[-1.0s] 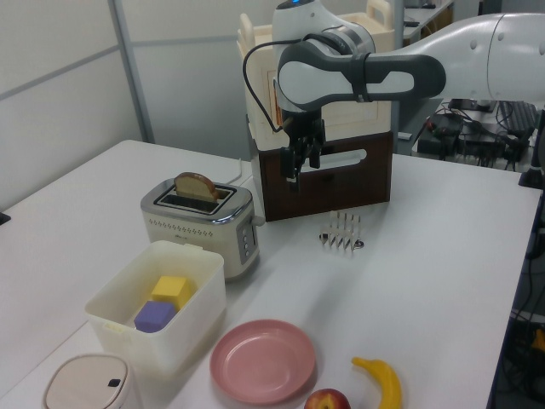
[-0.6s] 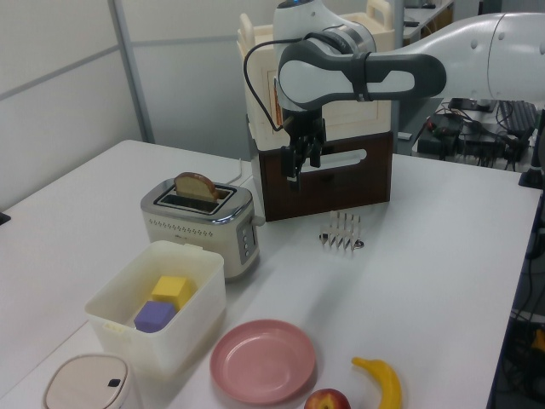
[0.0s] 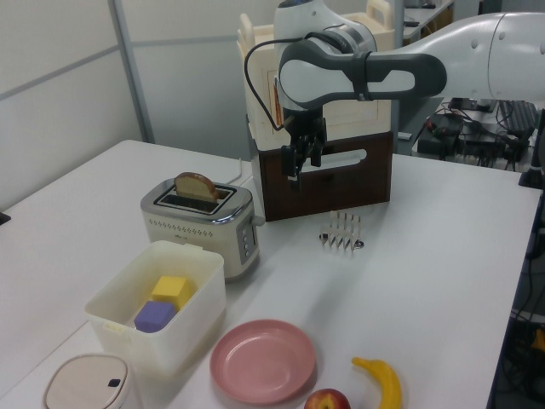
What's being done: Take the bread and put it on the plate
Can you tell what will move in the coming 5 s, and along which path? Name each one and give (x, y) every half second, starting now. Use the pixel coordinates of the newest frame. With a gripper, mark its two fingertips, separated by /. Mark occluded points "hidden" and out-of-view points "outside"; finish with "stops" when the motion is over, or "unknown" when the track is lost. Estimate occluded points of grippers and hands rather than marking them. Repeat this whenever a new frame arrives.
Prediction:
slice of bread: (198, 204) (198, 204) (198, 204) (198, 204) (198, 204) (198, 204) (198, 204) (198, 204) (198, 204) (195, 198) (197, 168)
gripper: (315, 167)/(296, 188) (315, 167)/(296, 187) (312, 165)/(293, 185) (288, 155)/(268, 174) (271, 161)/(246, 176) (255, 162)/(228, 174) (238, 167)/(210, 177) (224, 176)/(195, 187) (213, 186)/(198, 192) (205, 181)/(201, 182) (209, 152)/(206, 152)

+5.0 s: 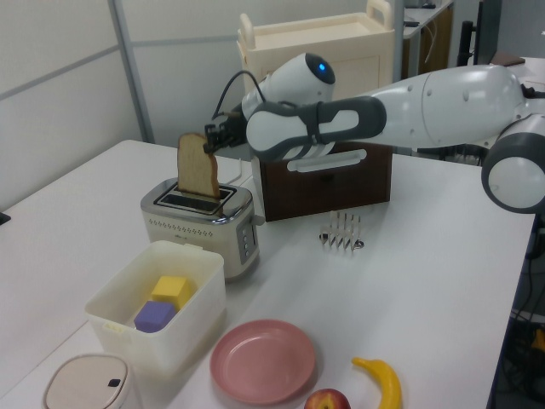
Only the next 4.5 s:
slice of bread: (198, 167) (196, 140) (228, 172) (251, 225) (261, 285) (260, 310) (253, 327) (238, 354) stops
gripper: (209, 150)/(206, 150) (209, 125)/(206, 124) (233, 139)/(230, 139) (254, 199)/(252, 200) (255, 258)/(253, 260) (252, 286)/(250, 288) (251, 298)/(244, 309) (259, 285)/(241, 313) (273, 220)/(252, 241) (303, 179)/(281, 200)

